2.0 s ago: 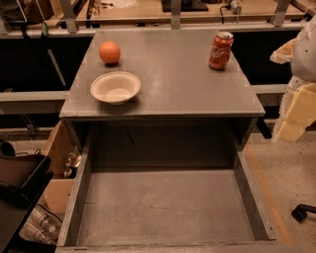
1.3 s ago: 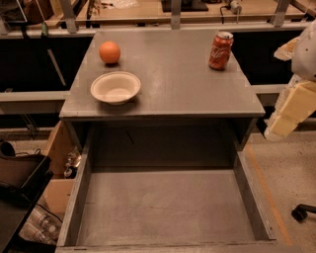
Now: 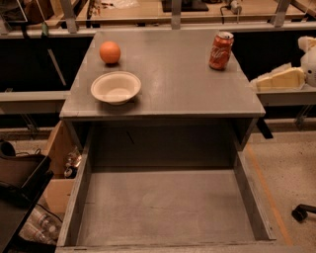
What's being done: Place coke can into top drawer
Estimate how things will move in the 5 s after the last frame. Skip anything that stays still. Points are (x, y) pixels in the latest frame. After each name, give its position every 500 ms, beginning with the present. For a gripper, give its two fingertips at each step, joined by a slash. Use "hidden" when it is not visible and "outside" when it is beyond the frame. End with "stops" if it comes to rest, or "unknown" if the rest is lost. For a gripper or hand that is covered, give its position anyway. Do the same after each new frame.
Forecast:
robot gripper: (251, 87)/(254, 83) (246, 77)/(252, 73) (245, 77)/(251, 73) (231, 63)/(238, 59) (222, 53)/(230, 49) (218, 47)/(226, 43) (215, 45)/(222, 41) (212, 43)/(220, 39) (212, 41)/(221, 37) stops

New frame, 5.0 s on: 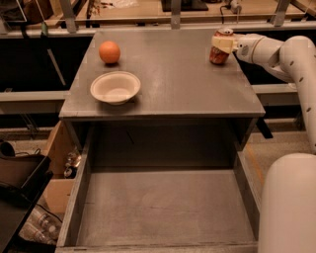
red coke can: (221, 46) (220, 45) (224, 37) (232, 33) (241, 37) (237, 52) (233, 59) (227, 82) (213, 119) (199, 150) (184, 171)
robot gripper: (212, 41)/(220, 37) (211, 39)/(220, 35) (214, 33)/(222, 28) (221, 29)/(229, 23) (229, 34)/(238, 26) (224, 49)/(233, 40) (220, 58)/(229, 48) (215, 83)/(223, 70) (202, 122)/(209, 104) (189, 156)/(195, 134) (175, 180)/(179, 155)

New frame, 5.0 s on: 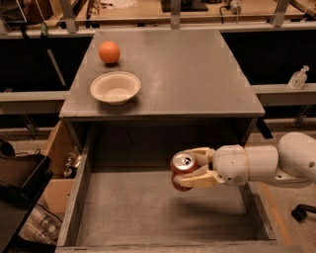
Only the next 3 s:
red coke can: (184, 171) (183, 176) (180, 191) (180, 195) (181, 196) stops
robot gripper: (175, 180)/(179, 155) (174, 185)/(178, 160) (172, 199)/(175, 175) (174, 202)/(176, 179) (174, 203)/(177, 180) (175, 208)/(177, 177) (180, 222)/(177, 169)

